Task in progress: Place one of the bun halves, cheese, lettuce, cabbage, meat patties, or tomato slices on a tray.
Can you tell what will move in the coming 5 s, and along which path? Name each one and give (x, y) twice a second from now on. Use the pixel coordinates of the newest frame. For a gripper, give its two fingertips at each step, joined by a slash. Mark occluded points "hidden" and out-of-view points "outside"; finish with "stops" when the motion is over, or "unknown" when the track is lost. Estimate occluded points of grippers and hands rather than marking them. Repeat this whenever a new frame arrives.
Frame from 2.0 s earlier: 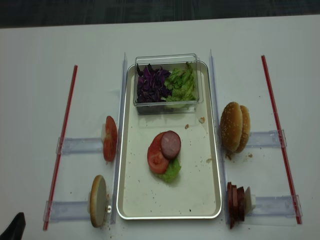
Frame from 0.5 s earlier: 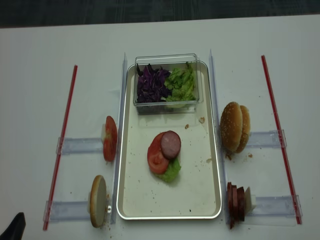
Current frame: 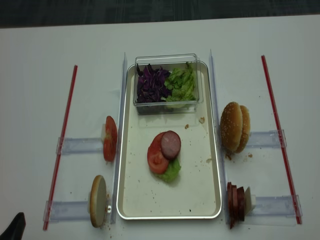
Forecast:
black robot gripper: (0, 213)/(22, 213) (0, 213)/(22, 213) (0, 214)/(23, 213) (1, 222)/(36, 217) (6, 238)/(41, 234) (9, 231)/(43, 225) (11, 224)/(45, 216) (23, 165)/(56, 160) (35, 110)/(67, 108) (43, 97)/(73, 95) (64, 87)/(94, 85)

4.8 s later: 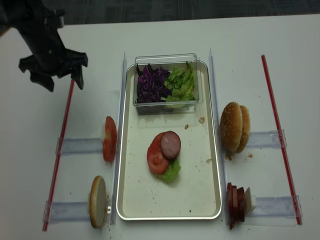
black robot gripper: (52, 91)/(82, 89) (90, 77)/(119, 77) (119, 82)/(149, 83) (134, 81)/(162, 85) (140, 90)/(165, 93) (141, 95)/(165, 98) (144, 96)/(161, 99) (143, 94)/(159, 96) (141, 93)/(160, 95) (142, 96)/(161, 98) (144, 98)/(160, 101)

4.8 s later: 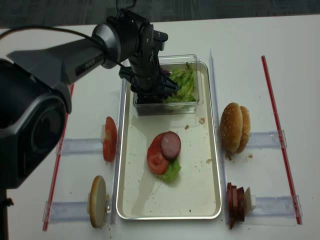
clump of shredded purple cabbage: (151, 91) (151, 91) (151, 91) (150, 90) (149, 86) (147, 81) (148, 84) (151, 90) (159, 98) (162, 104) (163, 125)
black robot gripper: (143, 98)/(161, 101) (145, 98)/(158, 100) (147, 97)/(154, 99) (148, 94)/(152, 95) (146, 85)/(150, 86) (143, 78)/(147, 79) (144, 79)/(148, 81) (147, 86)/(151, 87) (155, 94)/(159, 95) (158, 99)/(162, 101) (158, 121)/(162, 122)

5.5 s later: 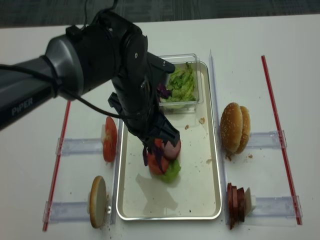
clump of shredded purple cabbage: (155, 151) (162, 155) (163, 155) (164, 155) (165, 156) (164, 157) (163, 155) stops
black robot gripper: (150, 146)/(154, 148) (157, 150)/(161, 152) (158, 150)/(162, 152) (159, 151)/(163, 153) (159, 151)/(164, 154) (156, 148)/(168, 154) (151, 144)/(173, 155) (148, 142)/(175, 155) (148, 135)/(175, 149) (148, 126)/(175, 141) (149, 114)/(178, 133)

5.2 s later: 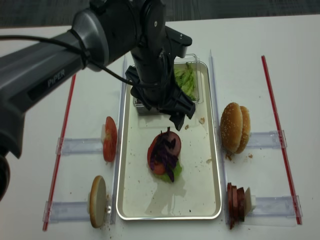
black robot gripper: (149, 110)/(178, 130) (123, 93)/(154, 109) (98, 76)/(129, 88) (40, 69)/(74, 72) (33, 92)/(68, 94) (25, 115)/(63, 116) (14, 168)/(51, 166) (2, 228)/(39, 224) (1, 223)/(37, 219) (1, 209)/(35, 208) (0, 212)/(30, 212)

